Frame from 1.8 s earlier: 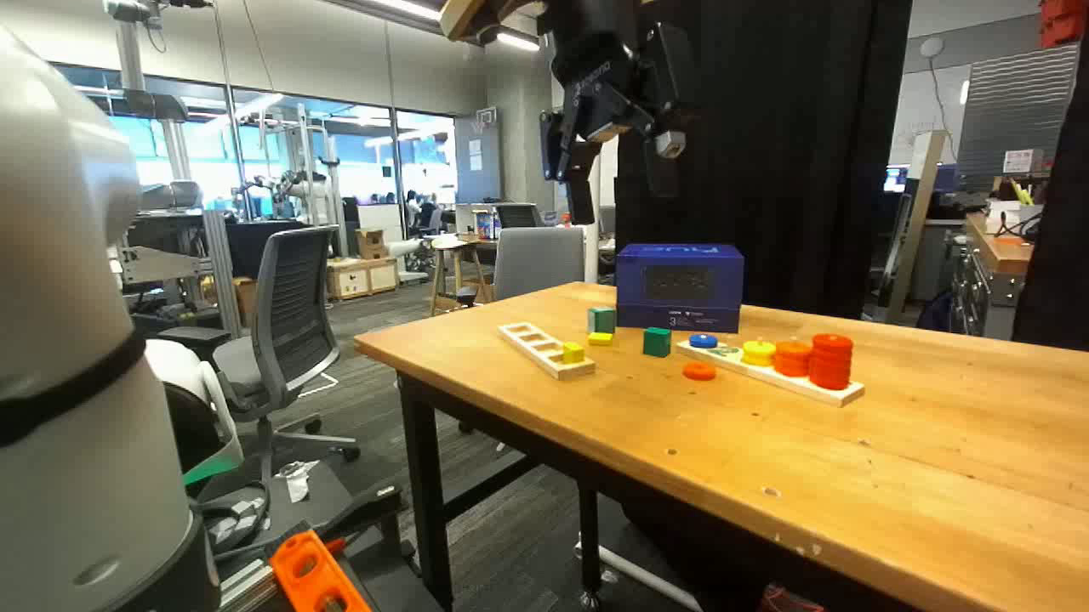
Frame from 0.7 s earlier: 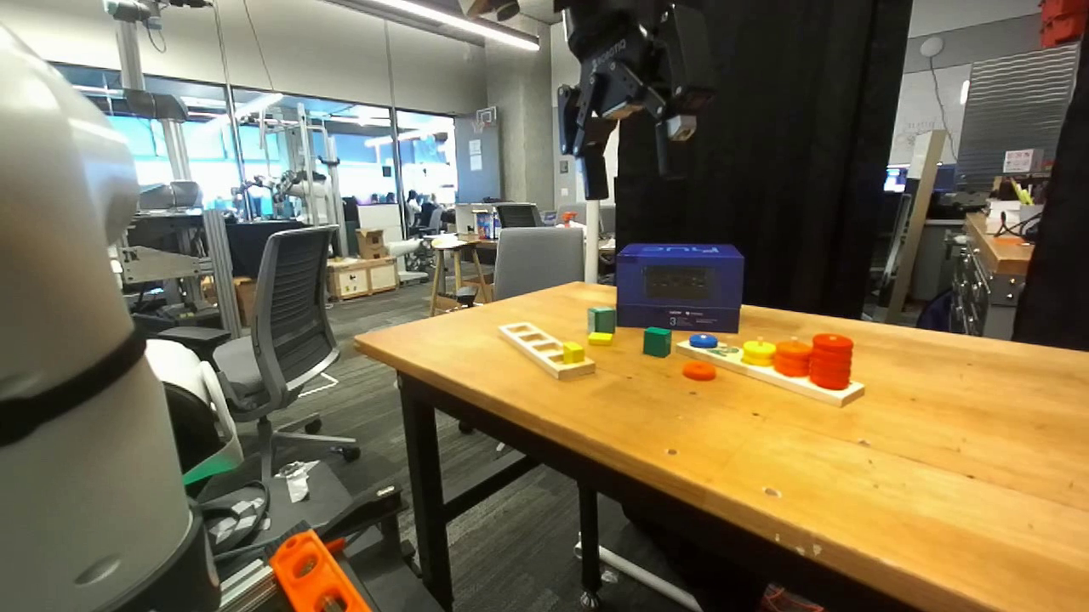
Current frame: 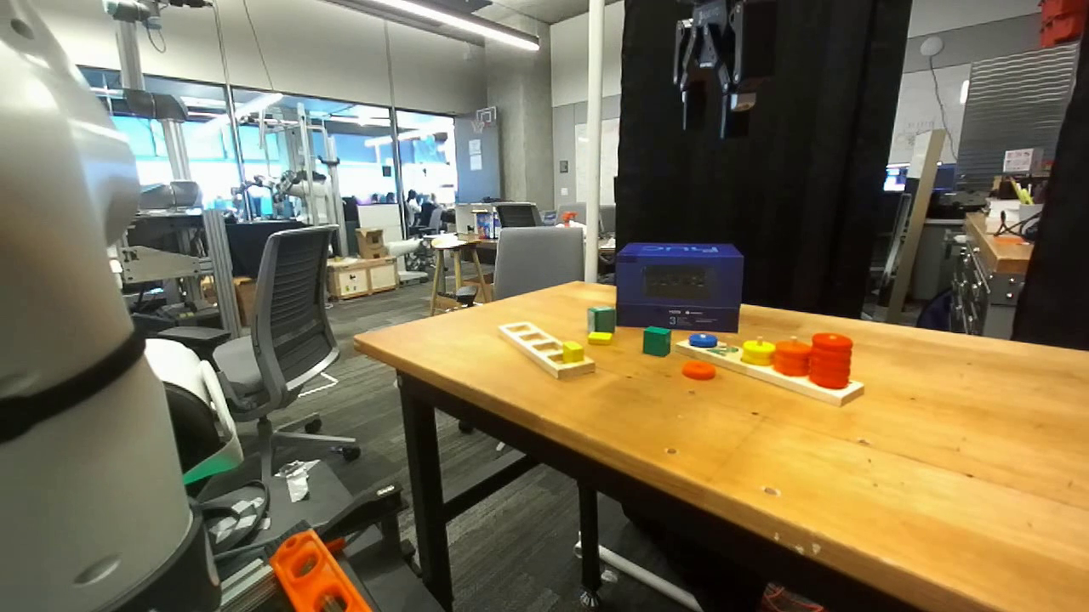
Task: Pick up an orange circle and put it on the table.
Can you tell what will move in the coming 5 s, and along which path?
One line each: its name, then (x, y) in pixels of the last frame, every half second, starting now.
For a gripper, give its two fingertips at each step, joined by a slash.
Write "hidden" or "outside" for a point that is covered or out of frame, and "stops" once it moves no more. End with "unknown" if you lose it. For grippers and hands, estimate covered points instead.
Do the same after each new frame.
red-orange ring disc: (832, 342) (832, 342) (832, 342) (832, 342) (832, 342) (832, 342) (832, 342) (832, 342) (832, 342) (831, 342) (816, 316)
gripper: (736, 137)/(696, 130) (748, 210)/(740, 192) (762, 266)/(768, 244) (777, 290)/(787, 268) (791, 319)/(804, 296) (805, 342)/(819, 319) (825, 348)/(838, 325) (832, 346)/(845, 324) (833, 354)/(845, 332) (836, 357)/(842, 345) (836, 355)/(841, 345)

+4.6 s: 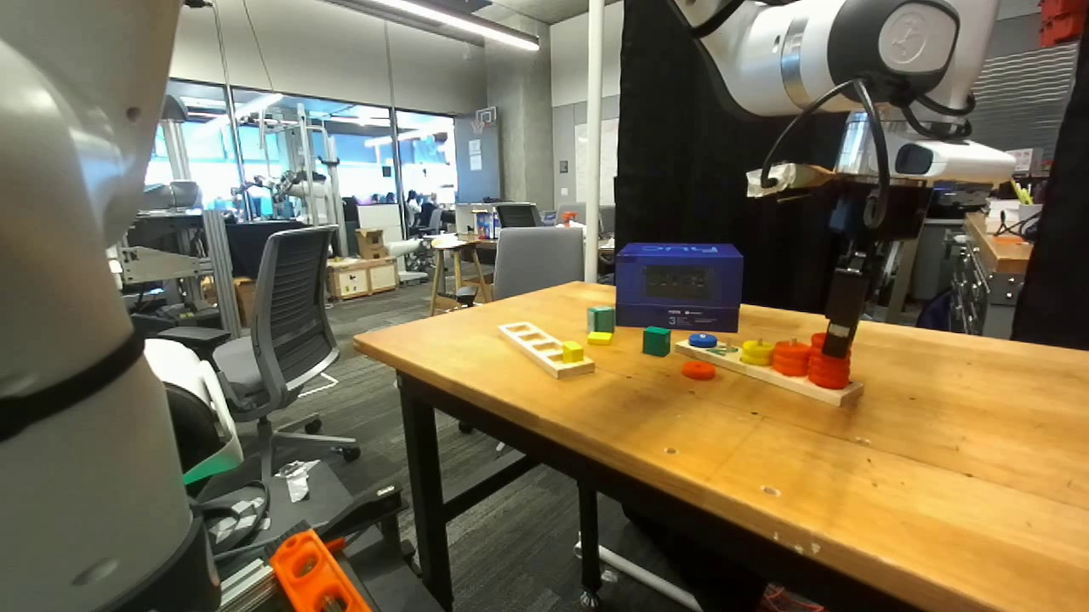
red-orange ring disc: (830, 342) (813, 310) (795, 277) (763, 253) (672, 260) (663, 316) (669, 369) (672, 391) stops
gripper: (836, 356)/(841, 346) (836, 353)/(841, 343) (842, 314)/(846, 305) (767, 256)/(762, 249) (686, 271)/(673, 265) (671, 328)/(649, 317) (687, 384)/(660, 370) (703, 401)/(656, 376) (712, 361)/(649, 336) (674, 260)/(609, 248) (626, 159)/(537, 166)

